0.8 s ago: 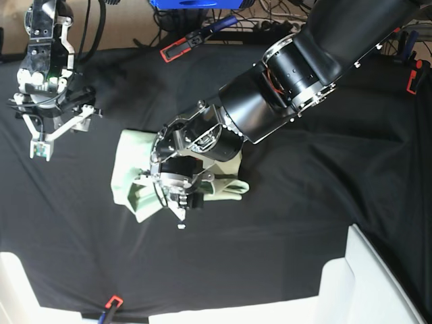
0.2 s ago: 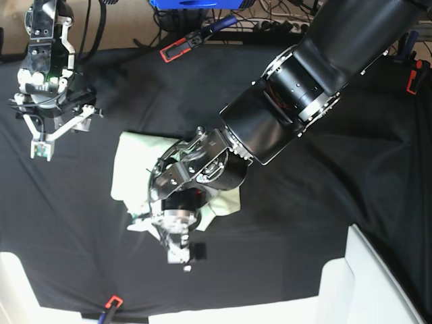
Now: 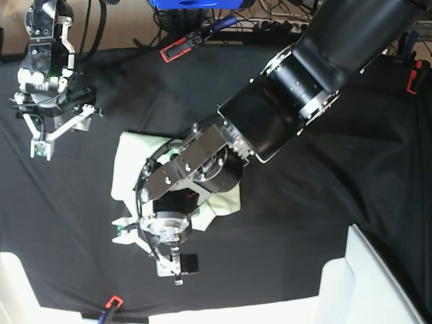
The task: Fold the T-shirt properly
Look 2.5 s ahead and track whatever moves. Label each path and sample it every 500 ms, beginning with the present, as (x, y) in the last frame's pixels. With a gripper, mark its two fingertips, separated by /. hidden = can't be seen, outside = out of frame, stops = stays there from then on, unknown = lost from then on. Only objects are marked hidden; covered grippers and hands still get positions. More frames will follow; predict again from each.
robot's left gripper: (189, 256)/(186, 220) (230, 202)/(230, 202) (257, 186)/(257, 186) (321, 135)/(321, 135) (348, 55)/(348, 55) outside
robot's right gripper: (76, 124)/(46, 118) (65, 130)/(61, 130) (97, 125)/(96, 125) (49, 97)/(48, 97) (45, 7)/(44, 7) outside

